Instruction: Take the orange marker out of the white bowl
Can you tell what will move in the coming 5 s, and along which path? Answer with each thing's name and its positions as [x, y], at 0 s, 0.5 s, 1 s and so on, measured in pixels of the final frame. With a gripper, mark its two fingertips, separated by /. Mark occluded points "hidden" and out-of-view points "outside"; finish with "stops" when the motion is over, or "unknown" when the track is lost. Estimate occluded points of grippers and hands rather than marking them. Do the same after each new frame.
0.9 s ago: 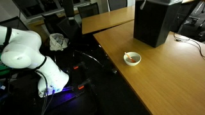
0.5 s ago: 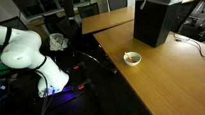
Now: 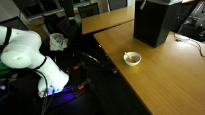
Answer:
orange marker: [130, 57] [130, 57] [130, 57] [130, 57] [130, 57] [130, 57] [130, 57] [130, 57] [130, 57] [129, 52] [120, 47]
gripper: [74, 24]/[71, 13] [74, 24]/[71, 13] [76, 25]/[72, 14] [108, 42]/[108, 32] [122, 48]/[125, 40] [125, 53]/[131, 46] [125, 59]/[131, 52] [127, 59]/[132, 54] [129, 58]/[130, 57] [128, 52]/[128, 52] [119, 46]/[119, 46]

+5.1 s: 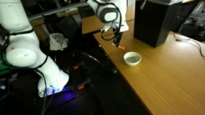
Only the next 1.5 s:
orange marker: [119, 46] [119, 49] [119, 52] [119, 54]
gripper: [118, 47]/[118, 46] [118, 50]/[118, 49] [119, 49]/[119, 45] [119, 45]/[117, 38]

